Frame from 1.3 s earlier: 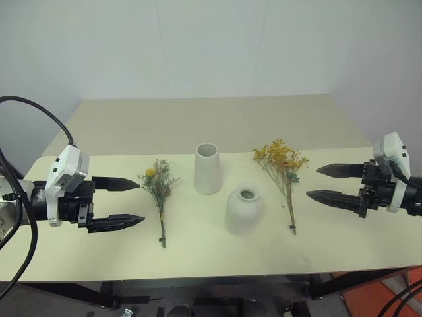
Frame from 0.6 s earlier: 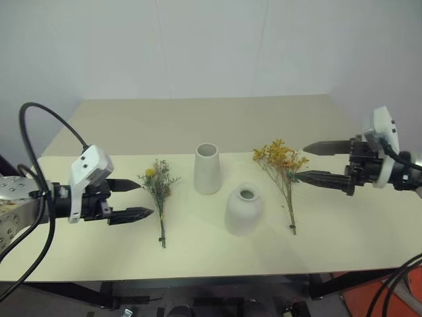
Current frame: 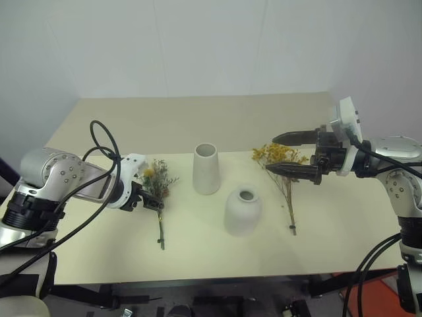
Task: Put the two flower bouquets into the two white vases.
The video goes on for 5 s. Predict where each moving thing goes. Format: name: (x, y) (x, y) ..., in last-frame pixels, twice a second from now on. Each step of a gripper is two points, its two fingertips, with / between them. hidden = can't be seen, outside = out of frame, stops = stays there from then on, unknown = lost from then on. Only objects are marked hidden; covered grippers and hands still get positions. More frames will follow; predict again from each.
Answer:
green bouquet with yellow ball flower: (160, 195) (159, 190) (159, 186) (156, 172) (189, 73) (212, 52) (215, 74) (212, 114) (212, 125) stops
left gripper: (149, 193)/(164, 207) (150, 196)/(160, 206) (150, 199)/(157, 205) (148, 193)/(152, 196) (189, 110)/(193, 112) (211, 99)/(214, 101) (212, 123)/(215, 126) (201, 134)/(217, 143) (196, 151)/(210, 170) (228, 150)/(244, 169) (236, 155)/(254, 172)
right gripper: (272, 140)/(264, 166) (273, 140)/(265, 167) (274, 140)/(266, 168) (274, 141)/(266, 169) (276, 139)/(267, 167) (280, 138)/(270, 165) (283, 138)/(273, 165) (285, 139)/(275, 166) (294, 145)/(285, 170) (304, 173)/(289, 187) (295, 194)/(284, 202)

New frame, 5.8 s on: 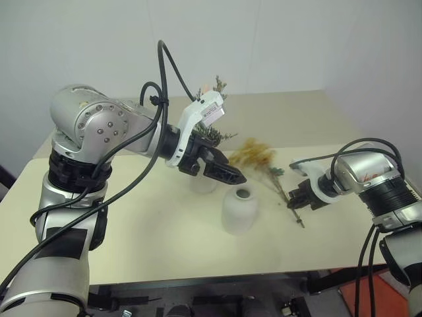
yellow dried flower bouquet: (267, 173) (307, 98) (310, 50) (283, 66) (250, 86) (238, 94) (245, 125) (245, 125) (245, 121) (241, 151) (240, 155)
left gripper: (229, 162)/(247, 181) (220, 166)/(231, 190) (219, 171)/(224, 203) (218, 174)/(223, 208) (216, 176)/(222, 209) (217, 177)/(222, 211) (217, 176)/(223, 210) (218, 175)/(225, 209) (218, 176)/(226, 209) (218, 176)/(225, 209) (216, 176)/(222, 209)
right gripper: (290, 202)/(288, 206) (301, 150)/(299, 153) (282, 123)/(279, 126) (261, 142)/(259, 145) (243, 165)/(241, 168) (243, 170)/(235, 182) (246, 167)/(235, 191) (247, 164)/(232, 181) (245, 157)/(234, 168) (252, 168)/(244, 187) (258, 183)/(251, 203)

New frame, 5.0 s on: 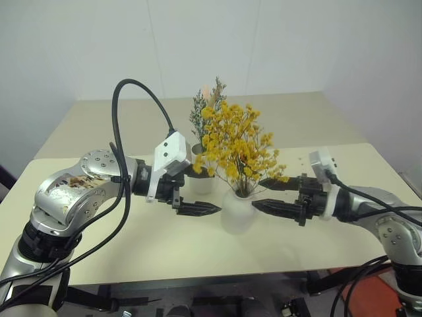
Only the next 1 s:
left gripper: (216, 176)/(222, 209) (190, 178)/(198, 209) (169, 177)/(178, 207)
right gripper: (258, 183)/(251, 203) (289, 177)/(281, 199) (314, 173)/(305, 195)

